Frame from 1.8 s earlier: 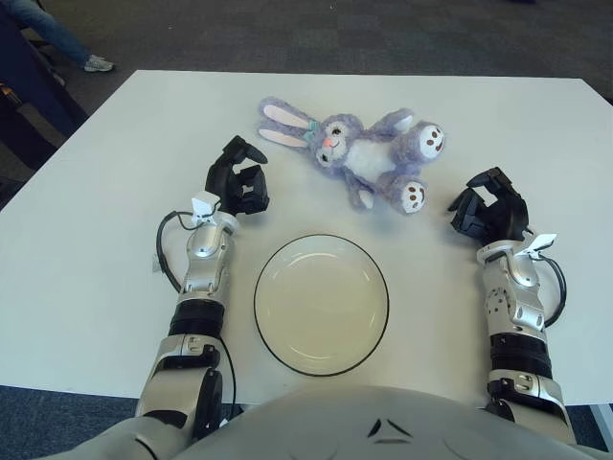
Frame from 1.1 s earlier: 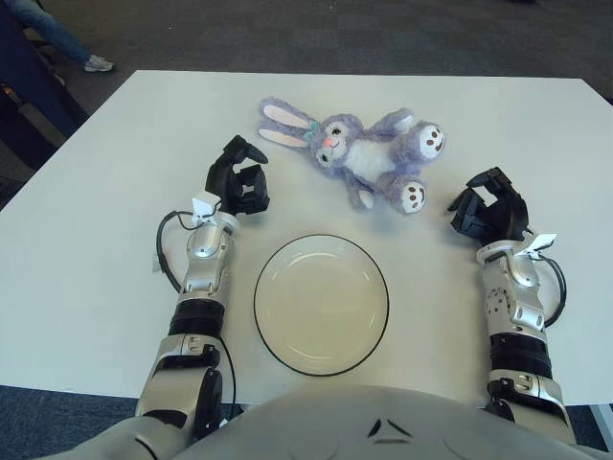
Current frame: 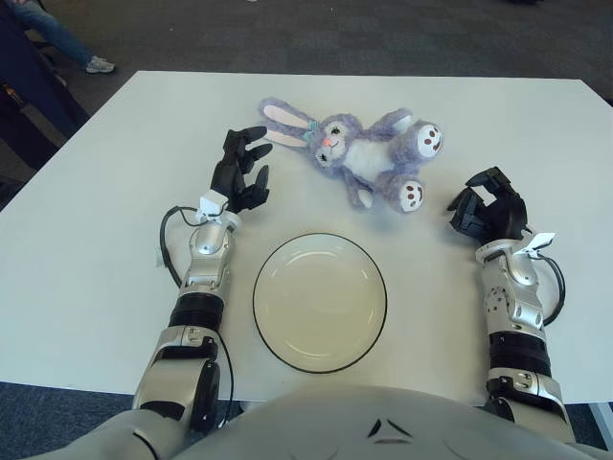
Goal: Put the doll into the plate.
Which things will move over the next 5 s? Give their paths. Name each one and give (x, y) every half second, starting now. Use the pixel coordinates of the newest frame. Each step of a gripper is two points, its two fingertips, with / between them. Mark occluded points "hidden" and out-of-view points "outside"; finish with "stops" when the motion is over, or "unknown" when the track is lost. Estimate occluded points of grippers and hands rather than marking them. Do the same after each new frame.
left gripper: (266, 166)/(266, 129) (279, 175)/(261, 113) (286, 190)/(261, 110) (287, 201)/(266, 117) (291, 199)/(276, 114) (297, 193)/(290, 104) (308, 180)/(311, 90) (319, 173)/(331, 86) (324, 173)/(343, 89) (329, 173)/(354, 91) (333, 172)/(365, 94)

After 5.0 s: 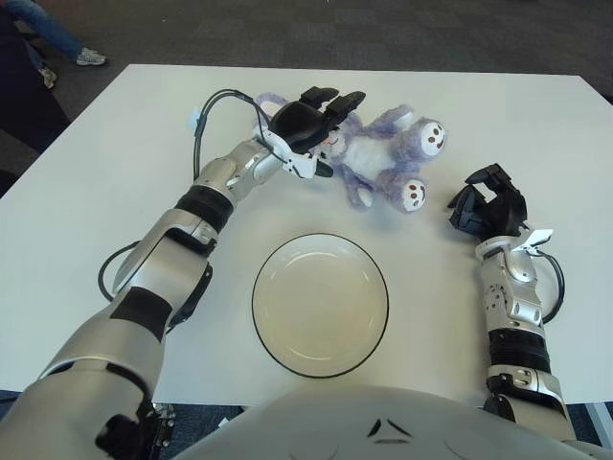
left gripper: (333, 172)/(365, 94) (335, 172)/(365, 97) (336, 171)/(365, 100) (339, 173)/(370, 107) (343, 176)/(374, 114) (342, 181)/(370, 127) (336, 185)/(364, 134) (334, 185)/(361, 136) (334, 183)/(359, 137) stops

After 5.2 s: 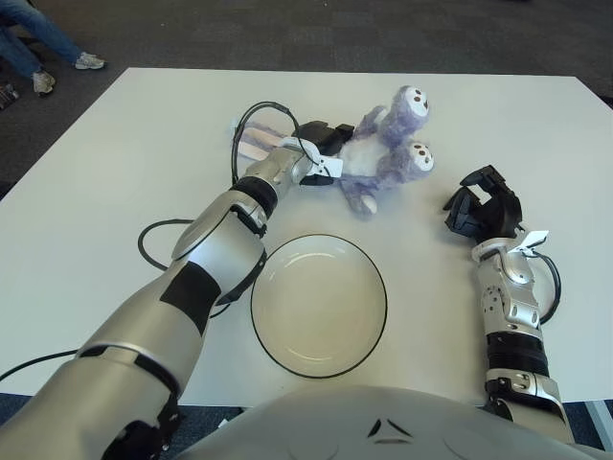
purple plush bunny: (356, 150) (353, 148) (347, 140) (340, 133) (341, 116) (340, 105) (334, 110) (317, 152) (303, 186) (284, 223) (275, 256)
left gripper: (333, 181)/(353, 133) (332, 179)/(351, 130) (327, 173)/(342, 123) (322, 167)/(334, 115) (319, 151)/(334, 93) (314, 137)/(330, 73) (306, 135)/(320, 65) (291, 167)/(309, 96) (279, 193)/(302, 122) (274, 208)/(302, 145) (273, 218)/(305, 162)

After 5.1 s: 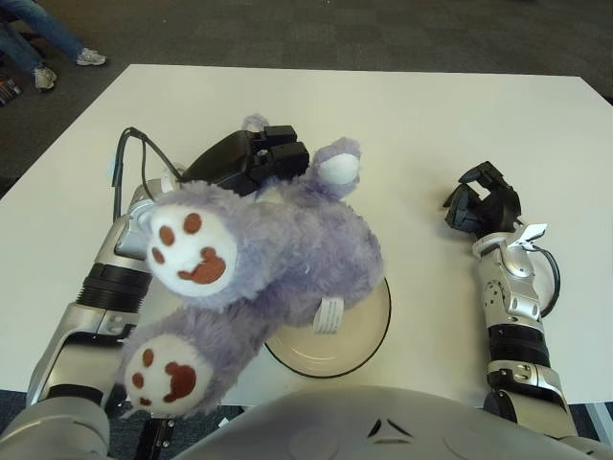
purple plush bunny: (274, 263) (277, 266) (280, 270) (290, 276) (323, 287) stops
left gripper: (273, 220)/(306, 165) (276, 222)/(307, 164) (278, 223)/(309, 163) (282, 233)/(320, 164) (278, 261)/(345, 172) (272, 260)/(346, 169) (267, 231)/(326, 140) (262, 181)/(292, 93) (251, 131)/(263, 75) (244, 124)/(258, 99) (249, 130)/(262, 114)

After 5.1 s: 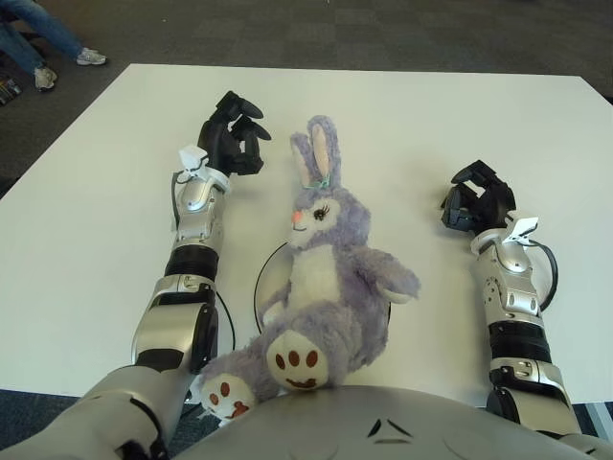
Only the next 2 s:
left gripper: (251, 131)/(263, 116) (253, 147)/(264, 134) (254, 162)/(263, 149) stops

